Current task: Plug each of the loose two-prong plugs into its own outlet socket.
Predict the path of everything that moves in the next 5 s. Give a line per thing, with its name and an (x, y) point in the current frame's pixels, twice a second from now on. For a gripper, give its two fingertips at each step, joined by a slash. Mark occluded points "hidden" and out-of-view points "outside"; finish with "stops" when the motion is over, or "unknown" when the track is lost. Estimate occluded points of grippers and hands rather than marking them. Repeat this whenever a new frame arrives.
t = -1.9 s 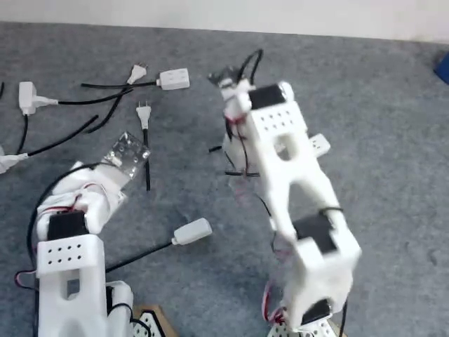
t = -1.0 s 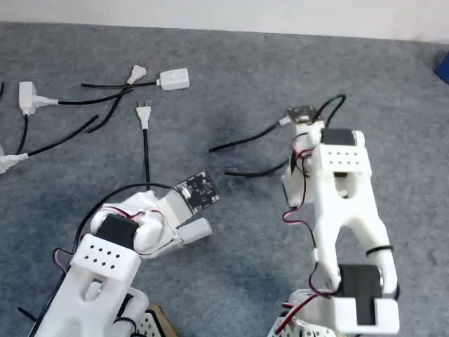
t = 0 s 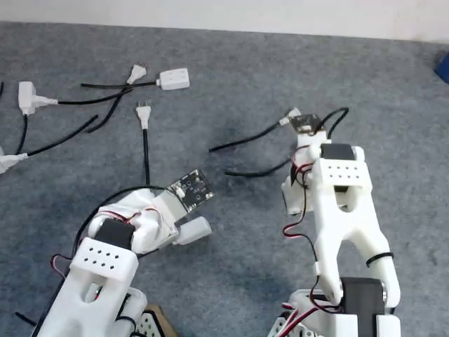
white outlet socket with long black cord: (191, 231) (204, 246) stops
left gripper: (169, 225)/(178, 239) (189, 242)/(197, 260) (175, 220)/(185, 234) (128, 183)/(142, 189) (125, 187)/(141, 193) (122, 192)/(139, 196) stops
right gripper: (304, 207)/(289, 210) (304, 207)/(289, 210) (304, 207)/(289, 210) (290, 159)/(274, 161) (288, 146)/(270, 142) (285, 134)/(266, 124) (283, 127)/(264, 115) (276, 128)/(260, 119) (269, 129)/(254, 122) (272, 131)/(257, 127) (272, 152)/(260, 153)

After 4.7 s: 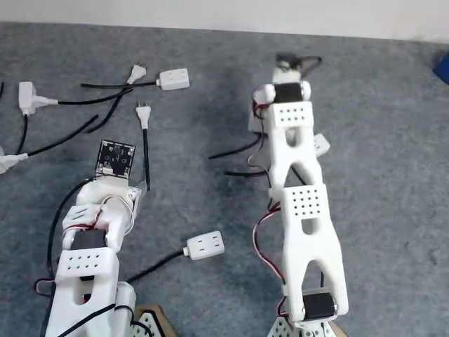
right gripper: (273, 132)/(259, 129) (272, 165)/(261, 169) (270, 197)/(262, 208) (270, 224)/(264, 240) (271, 226)/(264, 244) (272, 227)/(264, 247) (271, 228)/(263, 250) (271, 230)/(262, 252) (271, 229)/(262, 249) (271, 229)/(262, 247) (270, 229)/(263, 244)

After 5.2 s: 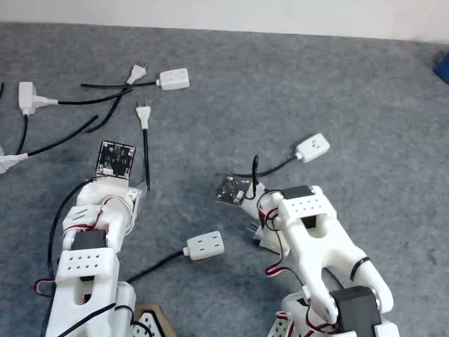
white two-prong plug with black cord: (264, 233) (226, 209) (193, 192) (198, 202) (196, 205) (199, 208) (201, 213) (201, 218) hidden (213, 235) (213, 235)
left gripper: (121, 195)/(138, 199) (122, 184)/(150, 186) (133, 183)/(168, 189) (134, 176)/(173, 183) (136, 184)/(175, 192) (142, 194)/(182, 204) (145, 196)/(186, 205) (143, 194)/(183, 202) (139, 197)/(179, 204) (130, 196)/(171, 199) (126, 195)/(167, 196)
right gripper: (270, 229)/(263, 243) (233, 205)/(224, 219) (203, 191)/(193, 204) (205, 200)/(196, 213) (205, 202)/(196, 214) (207, 205)/(199, 216) (208, 210)/(200, 221) (211, 216)/(201, 227) (218, 224)/(208, 235) (219, 229)/(209, 238) (218, 230)/(207, 238)

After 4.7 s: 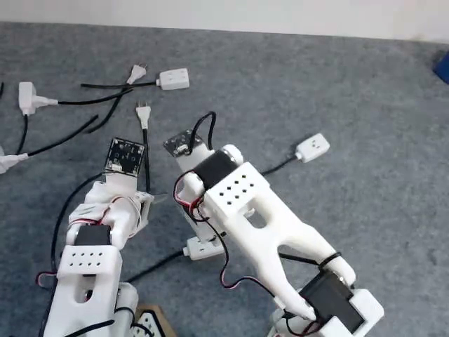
right gripper: (218, 230)/(207, 238) (218, 231)/(207, 238) (218, 231)/(207, 239) (217, 233)/(205, 241) (217, 230)/(206, 238) (218, 229)/(207, 236) (219, 232)/(207, 239) (219, 235)/(208, 243) (219, 239)/(205, 247) (214, 224)/(199, 234) (247, 176)/(227, 182)

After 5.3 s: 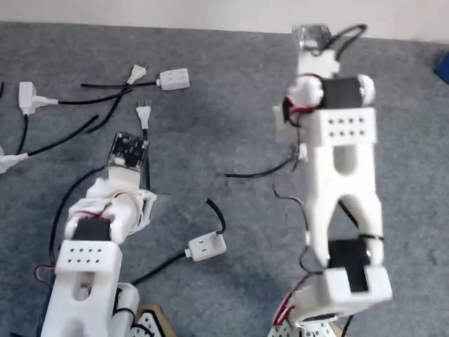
white two-prong plug with black cord: (144, 116) (144, 116) (144, 116) (144, 116) (143, 116) (142, 115) (138, 113) stops
left gripper: (129, 194)/(169, 197) (168, 215)/(197, 240) (187, 234)/(204, 269) (191, 240)/(203, 268) (173, 232)/(181, 249) (126, 207)/(136, 221) (51, 176)/(65, 186) (0, 158)/(11, 161) outside (0, 200)/(6, 198) (28, 184)/(52, 177)
right gripper: (304, 140)/(279, 139) (304, 218)/(280, 220) (311, 232)/(286, 233) (312, 232)/(288, 232) (312, 232)/(287, 232) (312, 233)/(287, 233) (312, 233)/(287, 233) (312, 233)/(287, 233) (312, 233)/(287, 233) (312, 233)/(287, 233) (321, 230)/(296, 227)

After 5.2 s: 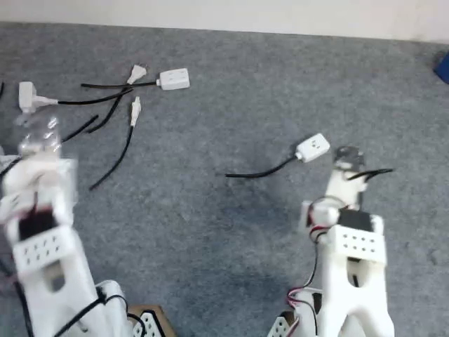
white outlet socket with short black cord: (313, 147) (313, 147) (313, 147) (313, 147) (313, 147) (313, 147) (313, 147) (313, 147) (313, 147) (317, 143) (323, 136)
left gripper: (42, 176)/(76, 167) (76, 150)/(105, 146) (109, 124)/(134, 126) (132, 119)/(155, 125) (173, 131)/(194, 143) (187, 131)/(210, 142) (179, 127)/(203, 136) (194, 134)/(217, 145) (230, 129)/(249, 146) (264, 125)/(280, 144) (295, 130)/(309, 145)
right gripper: (325, 229)/(301, 225) (332, 225)/(309, 219) (339, 221)/(316, 212) (349, 217)/(328, 205) (352, 208)/(331, 197) (330, 207)/(307, 201) (317, 209)/(293, 205) (319, 210)/(295, 206) (358, 213)/(338, 203) (394, 219)/(378, 205) (410, 228)/(396, 212)

